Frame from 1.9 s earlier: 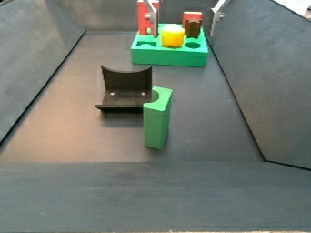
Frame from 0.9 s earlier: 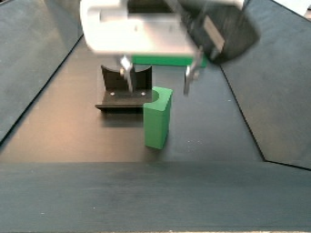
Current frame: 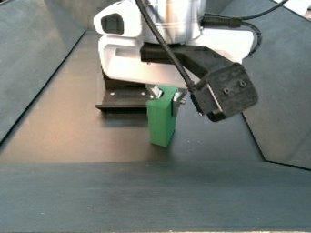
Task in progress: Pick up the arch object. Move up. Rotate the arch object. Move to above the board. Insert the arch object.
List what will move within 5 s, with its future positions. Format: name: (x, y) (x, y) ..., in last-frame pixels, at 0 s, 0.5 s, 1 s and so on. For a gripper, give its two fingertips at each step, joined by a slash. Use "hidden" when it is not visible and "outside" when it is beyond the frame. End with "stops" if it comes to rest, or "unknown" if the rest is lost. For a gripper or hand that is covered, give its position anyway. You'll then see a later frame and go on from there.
green arch block: (162, 116) (162, 113) (161, 107) (174, 71) (187, 35) (196, 12) (197, 9) (198, 6) (198, 29) (194, 54) (190, 75)
gripper: (158, 110)/(177, 114) (158, 108)/(177, 111) (156, 102)/(176, 106) (159, 76)/(181, 80) (184, 34)/(205, 37) outside outside outside (191, 23)/(210, 23) (187, 49)/(204, 49) (184, 71)/(200, 71)

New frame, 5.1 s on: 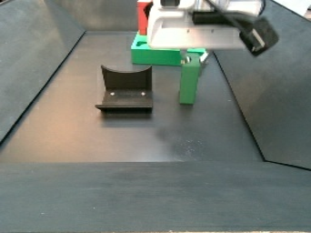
green arch block: (190, 78) (190, 80) (190, 80) (190, 80) (190, 80) (190, 80) (190, 80) (190, 80) (190, 80) (189, 77) (189, 60)
gripper: (184, 74)/(200, 74) (173, 70)/(208, 70) (176, 47)/(214, 48) (177, 44)/(216, 49) (179, 42)/(215, 52) (183, 40)/(211, 55) (189, 39)/(206, 56) (193, 39)/(201, 57) (191, 58)/(198, 77) (190, 75)/(193, 84) (191, 58)/(193, 66)

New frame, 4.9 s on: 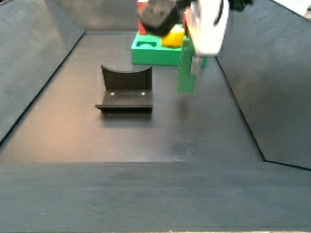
green arch block: (189, 65) (190, 42) (194, 14) hidden hidden hidden hidden hidden hidden hidden (157, 0)
gripper: (190, 62)/(193, 70) (193, 38)/(196, 46) (197, 9)/(200, 14) outside outside outside outside outside outside outside outside

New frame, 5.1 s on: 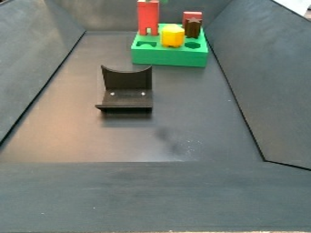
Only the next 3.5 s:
green arch block: (157, 0) (147, 5) (143, 16) (146, 26) (146, 27) (145, 29) (146, 34) (146, 36)
gripper: outside (141, 1)/(154, 1) (137, 15)/(150, 15) (140, 25)/(152, 25) (140, 25)/(152, 25) (139, 26)/(151, 26) (139, 30)/(151, 30) (140, 41)/(152, 41)

